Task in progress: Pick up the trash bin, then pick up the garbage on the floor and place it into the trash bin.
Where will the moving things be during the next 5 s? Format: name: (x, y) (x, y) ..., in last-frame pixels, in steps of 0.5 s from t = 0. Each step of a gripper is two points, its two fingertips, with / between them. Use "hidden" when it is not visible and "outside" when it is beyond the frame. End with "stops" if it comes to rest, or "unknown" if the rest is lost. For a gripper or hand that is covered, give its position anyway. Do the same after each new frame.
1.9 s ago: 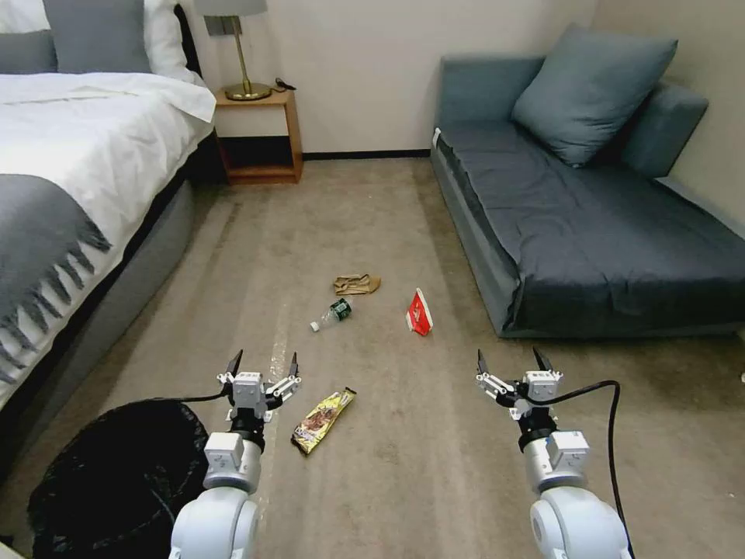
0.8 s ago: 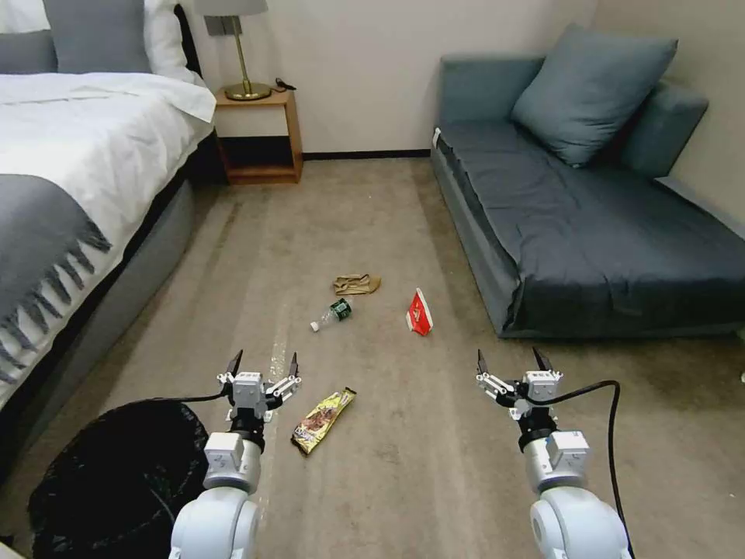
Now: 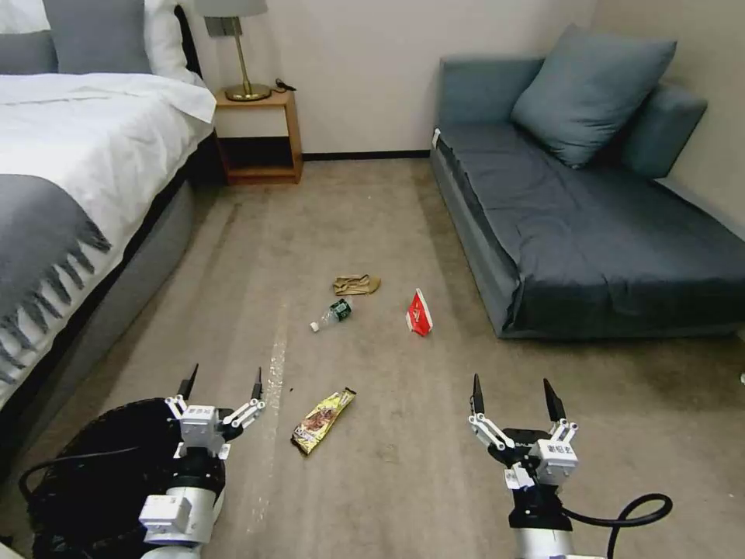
trash bin with black liner: (127, 486) (127, 486) (127, 486) (127, 486) (127, 486) (129, 485) (136, 479) (134, 455) (126, 452) (128, 462) (128, 458)
yellow snack wrapper: (322, 420) (322, 420) (322, 420) (322, 420) (322, 420) (322, 420) (322, 420) (322, 420) (322, 420) (322, 425) (318, 450)
red paper carton: (419, 313) (419, 313) (419, 313) (419, 313) (419, 313) (419, 313) (419, 313) (419, 313) (419, 313) (419, 316) (421, 332)
plastic bottle with green label: (333, 314) (333, 314) (333, 314) (333, 314) (333, 314) (333, 314) (333, 314) (333, 314) (333, 314) (333, 317) (331, 332)
crumpled brown paper bag: (356, 284) (356, 284) (356, 284) (356, 284) (356, 284) (356, 284) (356, 284) (356, 284) (356, 284) (356, 287) (355, 299)
robot's left gripper: (198, 368)/(259, 371) (174, 371)/(236, 370) (112, 379)/(172, 373) (34, 412)/(101, 404) (45, 448)/(106, 442) (68, 453)/(110, 448) (91, 452)/(103, 450) (85, 433)/(87, 432) (57, 435)/(60, 434) stops
robot's right gripper: (546, 384)/(477, 379) (537, 383)/(473, 378) (539, 390)/(478, 382) (537, 390)/(478, 380) (537, 390)/(479, 381) (538, 393)/(480, 383) (535, 392)/(478, 383) (536, 396)/(479, 387) (524, 396)/(466, 392) (497, 394)/(442, 396) (490, 401)/(436, 404)

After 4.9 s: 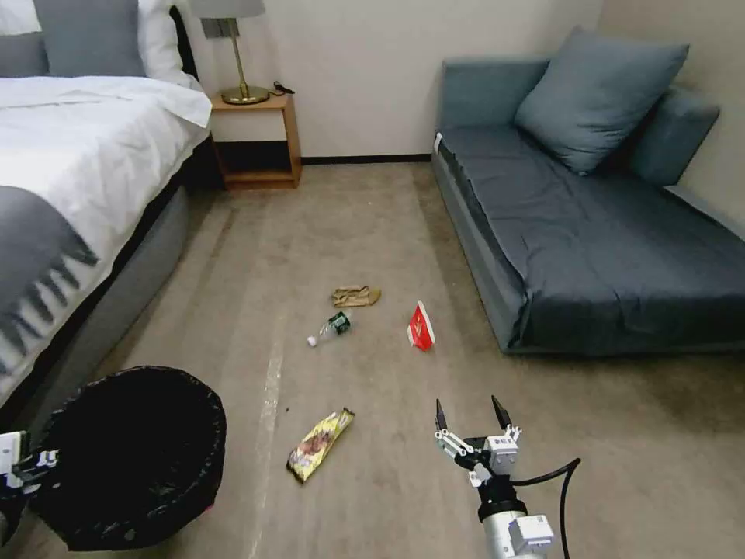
trash bin with black liner: (128, 458) (128, 460) (127, 464) (125, 468) (125, 468) (125, 468) (126, 467) (131, 465) (143, 463) (150, 461) (152, 459)
yellow snack wrapper: (319, 445) (315, 473) (312, 495) (312, 495) (310, 497) (309, 498) (309, 501) (319, 469) (303, 403) (229, 391) (188, 414)
red paper carton: (420, 328) (422, 344) (424, 356) stops
plastic bottle with green label: (332, 328) (329, 344) (327, 356) stops
crumpled brown paper bag: (355, 297) (354, 309) (353, 319) stops
robot's left gripper: (57, 438)/(60, 437) (53, 438)/(56, 437) (60, 445)/(63, 445) (53, 450)/(56, 449) (53, 451)/(56, 450) (53, 450)/(56, 449) (53, 448)/(57, 447) (61, 448)/(64, 447) (74, 445)/(77, 445) (80, 443)/(83, 443) (87, 441)/(90, 441)
robot's right gripper: (492, 400)/(438, 403) (454, 416)/(404, 428) (397, 434)/(358, 455) (372, 445)/(338, 464) (355, 453)/(320, 471) (348, 461)/(326, 472) (341, 469)/(337, 471) (352, 444)/(351, 444) (360, 360)/(360, 360) (256, 347)/(255, 347) (238, 371)/(226, 378)

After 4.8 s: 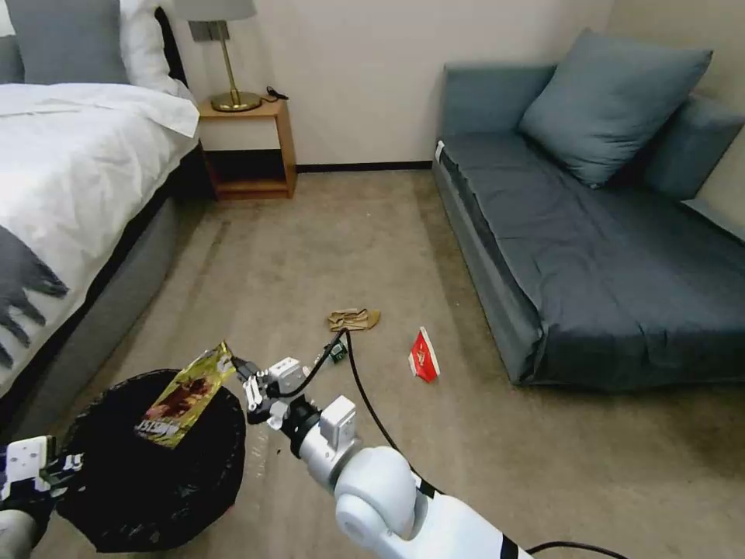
yellow snack wrapper: (186, 396) (189, 440) (190, 477) (183, 483) (181, 478) (179, 478) (180, 479) (181, 479) stops
red paper carton: (424, 356) (424, 356) (424, 356) (424, 359) (426, 373) (429, 400) (433, 433) (436, 453) (436, 453) (436, 452) (397, 401)
plastic bottle with green label: (327, 356) (327, 356) (327, 356) (327, 358) (325, 372) (323, 401) (319, 433) (317, 452) stops
crumpled brown paper bag: (353, 319) (353, 319) (353, 319) (353, 321) (352, 333) (351, 355) (350, 380) (350, 395) stops
robot's right gripper: (235, 362)/(235, 362) (250, 373)/(218, 393) (372, 348)/(324, 372) (417, 363)/(370, 384) (416, 376)/(370, 396) (416, 383)/(371, 403) (424, 403)/(382, 420) (460, 433)/(420, 446) (460, 447)/(434, 453) (446, 449)/(441, 450) (428, 413)/(428, 413)

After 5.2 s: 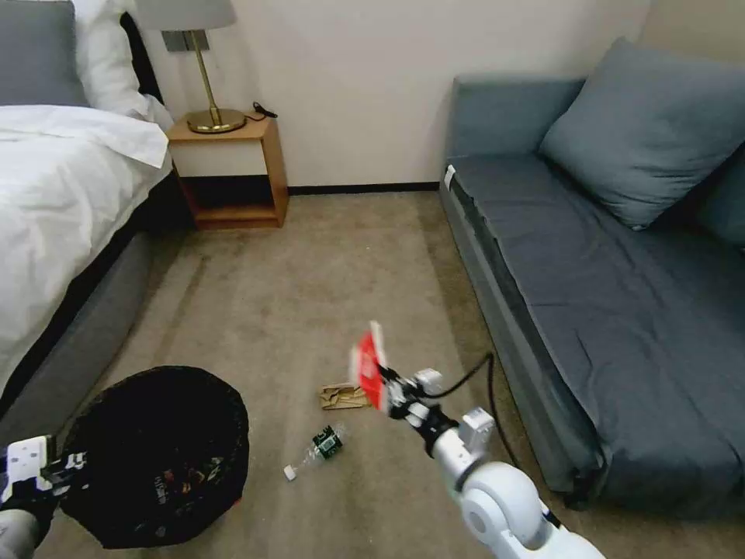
trash bin with black liner: (155, 458) (157, 455) (159, 453) (161, 451) (160, 452) (153, 451) (144, 444) (136, 439) (128, 437) (123, 432) (114, 438)
yellow snack wrapper: (187, 481) (189, 480) (187, 480) (185, 481) (183, 483) (177, 483) (171, 475) (164, 470) (157, 467) (153, 464) (144, 469)
red paper carton: (370, 368) (223, 374) (213, 409) (202, 444) (194, 467) (188, 467) (180, 459) (174, 453) (167, 450) (163, 446) (155, 452)
plastic bottle with green label: (317, 452) (317, 452) (317, 452) (317, 452) (317, 452) (317, 452) (315, 467) (314, 477) stops
crumpled brown paper bag: (350, 395) (350, 395) (350, 395) (350, 395) (350, 395) (350, 395) (349, 407) (348, 416) stops
robot's left gripper: (85, 441)/(88, 440) (87, 439)/(90, 439) (91, 437)/(93, 436) (95, 436)/(98, 436) (91, 438)/(94, 437) (87, 437)/(90, 436) (74, 432)/(76, 431) (60, 430)/(63, 429) (35, 432)/(38, 431) (46, 422)/(49, 421) (35, 429)/(38, 428)
robot's right gripper: (381, 367)/(381, 367) (245, 371)/(245, 371) (179, 395)/(178, 396) (193, 394)/(167, 414) (331, 366)/(285, 399) (396, 370)/(351, 396) (385, 388)/(344, 419) (351, 417)/(325, 464) (321, 437)/(317, 489) (325, 445)/(327, 494) (330, 452)/(331, 483)

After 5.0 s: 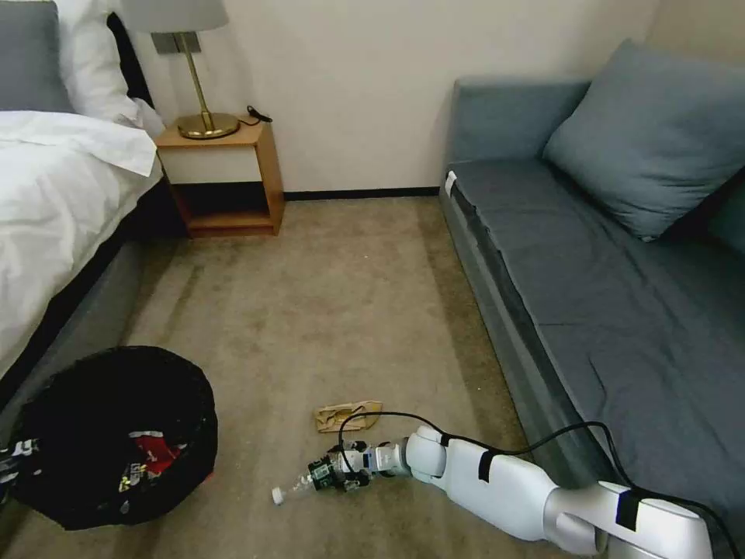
trash bin with black liner: (114, 438) (118, 441) (132, 441) (148, 441) (149, 442) (147, 443) (149, 442) (137, 447) (127, 451) (119, 453) (111, 455)
yellow snack wrapper: (144, 469) (148, 473) (161, 471) (175, 470) (175, 472) (172, 473) (172, 475) (162, 481) (153, 485) (144, 488) (136, 490)
red paper carton: (155, 452) (158, 455) (172, 455) (186, 455) (187, 457) (186, 459) (187, 458) (175, 459) (166, 461) (157, 464) (148, 465)
plastic bottle with green label: (312, 479) (313, 476) (312, 412) (289, 356) (187, 366) (107, 380) (151, 451) (152, 472) (142, 475) (134, 477) (126, 479)
crumpled brown paper bag: (348, 416) (348, 416) (348, 416) (348, 416) (348, 416) (348, 416) (348, 416) (348, 416) (347, 431) (346, 450) (346, 465)
robot's left gripper: (35, 429)/(38, 428) (40, 431)/(43, 430) (51, 429)/(54, 428) (76, 430)/(79, 429) (74, 431)/(77, 430) (74, 431)/(77, 430) (77, 429)/(79, 428) (63, 437)/(66, 435) (38, 451)/(41, 449) (34, 451)/(37, 450) (31, 451)/(35, 450)
robot's right gripper: (330, 452)/(331, 483) (332, 459)/(332, 476) (343, 423)/(337, 439) (324, 368)/(310, 379) (221, 390)/(204, 406) (153, 393)/(133, 411) (179, 387)/(126, 433) (279, 351)/(234, 390) (342, 372)/(302, 408) (357, 404)/(324, 441) (366, 431)/(341, 471)

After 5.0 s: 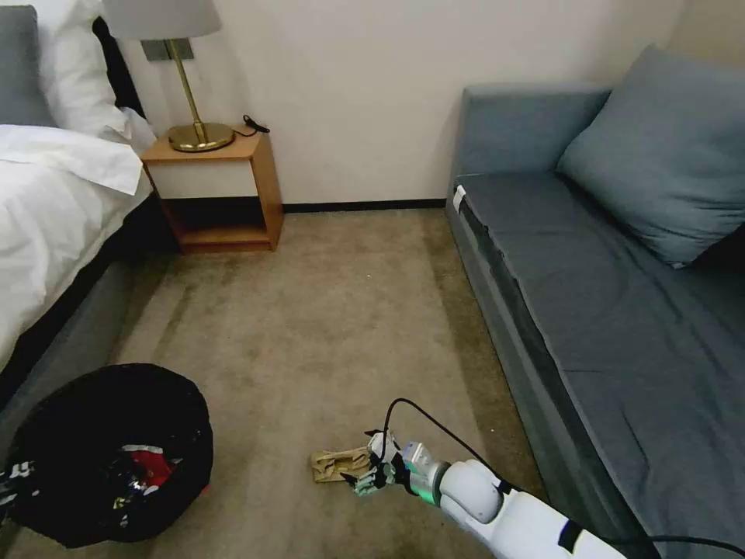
trash bin with black liner: (111, 455) (113, 455) (116, 454) (118, 453) (123, 454) (133, 451) (139, 448) (142, 445) (145, 442) stops
yellow snack wrapper: (136, 490) (139, 490) (141, 489) (144, 488) (148, 488) (156, 486) (161, 483) (164, 480) (168, 477) hidden hidden
red paper carton: (148, 465) (150, 463) (153, 462) (156, 461) (161, 462) (170, 460) (174, 456) (176, 453) stops
plastic bottle with green label: (126, 479) (128, 477) (131, 476) (133, 475) (138, 475) (146, 472) (152, 469) (154, 466) (156, 463) stops
crumpled brown paper bag: (346, 465) (344, 465) (343, 460) (343, 432) (295, 386) (189, 377) (149, 398) (165, 420) (180, 441) (189, 449) (184, 454)
robot's left gripper: (31, 451)/(35, 450) (35, 449)/(38, 448) (36, 450)/(39, 448) (40, 448)/(43, 447) (47, 450)/(50, 449) (58, 443)/(61, 442) (59, 443)/(62, 442) (62, 442)/(64, 441) (68, 441)/(71, 440) (81, 437)/(83, 436) (80, 440)/(83, 439)
robot's right gripper: (366, 431)/(341, 471) (365, 440)/(348, 475) (359, 452)/(352, 466) (358, 446)/(358, 446) (321, 385)/(321, 385) (208, 395)/(208, 395) (143, 399)/(140, 401) (159, 394)/(126, 423) (258, 331)/(210, 372) (416, 305)/(368, 330) (497, 334)/(442, 345)

